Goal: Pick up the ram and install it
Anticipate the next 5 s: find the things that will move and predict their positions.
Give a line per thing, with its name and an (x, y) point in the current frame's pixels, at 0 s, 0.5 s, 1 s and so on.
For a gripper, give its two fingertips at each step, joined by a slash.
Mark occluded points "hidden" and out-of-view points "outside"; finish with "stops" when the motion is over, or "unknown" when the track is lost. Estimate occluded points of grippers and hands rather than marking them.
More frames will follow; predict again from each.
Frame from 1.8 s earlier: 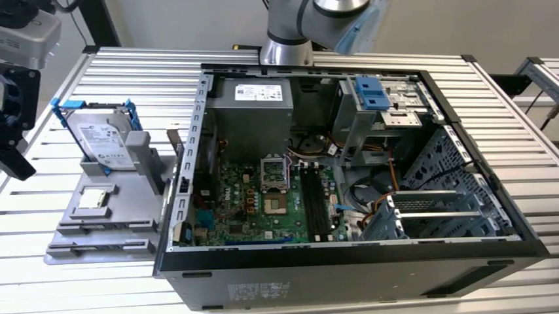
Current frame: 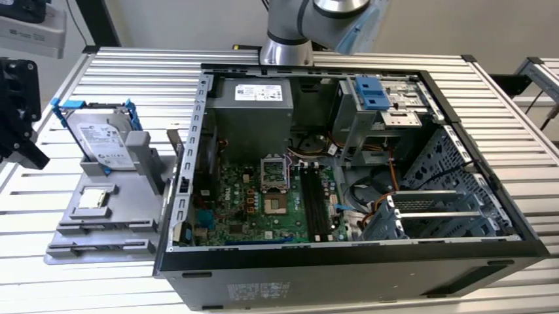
gripper: (30, 168)/(30, 168) (31, 166)/(31, 166) (31, 167)/(31, 167) (47, 128)/outside (47, 128)/outside (46, 129)/outside (44, 132)/(6, 200) (43, 134)/(11, 202) (45, 139)/(15, 207) (48, 144)/(18, 211) (48, 145)/(18, 212)

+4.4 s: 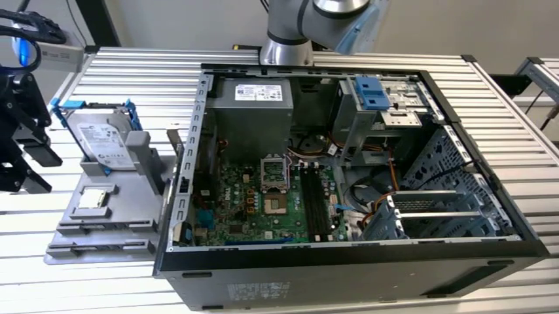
gripper: (47, 144)/(18, 211) (48, 145)/(18, 212) (51, 148)/(22, 214) (56, 153)/(28, 218) (60, 157)/(34, 222) (64, 162)/(39, 226) (68, 165)/(43, 229) (70, 169)/(47, 231) (72, 171)/(50, 234) (75, 174)/(52, 236) (76, 175)/(54, 237)

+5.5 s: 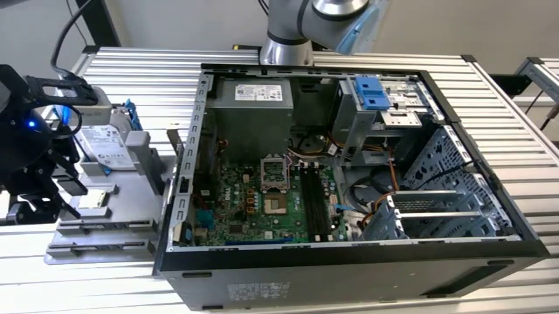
gripper: (76, 175)/(54, 237) (77, 176)/(55, 237) (77, 176)/(55, 238) (77, 177)/(56, 238) (78, 177)/(57, 239) (79, 179)/(58, 240) (82, 182)/(62, 242) (83, 187)/(64, 248) (82, 196)/(62, 258) (83, 202)/(63, 264) (85, 204)/(66, 266)

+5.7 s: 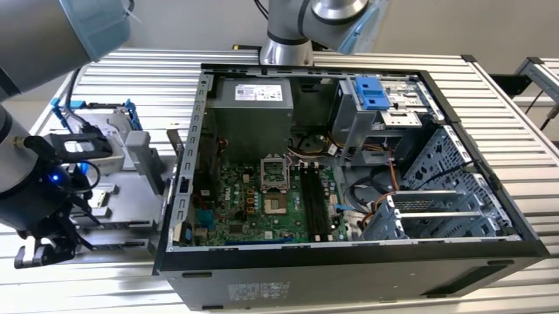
gripper: (89, 208)/(71, 269) (91, 211)/(75, 271) (92, 214)/(78, 273) (93, 217)/(80, 275) (94, 219)/(81, 277) (93, 219)/(80, 277) (93, 219)/(80, 277) (92, 219)/(78, 277) (90, 246)/(89, 251) stops

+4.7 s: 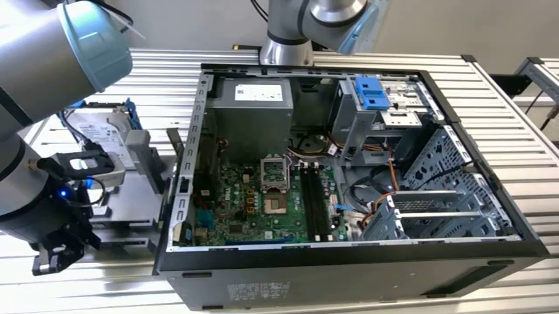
RAM stick: (100, 248) (99, 246) (96, 242) (91, 236) (87, 233) (84, 230) (79, 224) (75, 218) (70, 211) (63, 203) (53, 193)
gripper: (90, 249)/(90, 249) (90, 249)/(90, 249) (88, 248)/(88, 248) (81, 242)/(81, 242) (74, 236)/(74, 236) (73, 236)/(73, 236) (69, 233)/(69, 233) (60, 226)/(60, 226) (50, 218)/(50, 218) (39, 209)/(39, 209) (27, 199)/(27, 199)

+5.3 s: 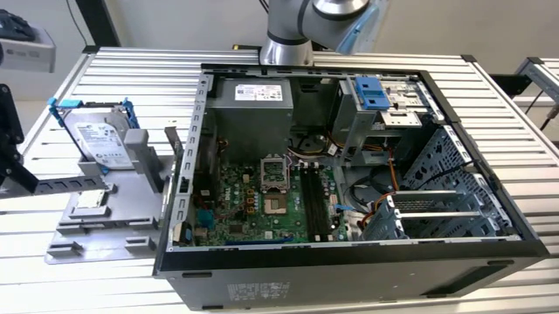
RAM stick: (47, 187) (48, 184) (49, 181) (50, 178) (50, 175) (55, 173) (61, 172) (68, 171) (81, 170) (106, 169) (126, 168)
gripper: (19, 192)/(19, 192) (4, 180)/(4, 180) (0, 179)/(0, 179) (10, 178)/(10, 178) (17, 179)/(17, 179) (18, 179)/(18, 179) (14, 175)/(14, 175) (34, 175)/(34, 175) (59, 174)/(59, 174) (84, 173)/(84, 173) (108, 172)/(108, 172)

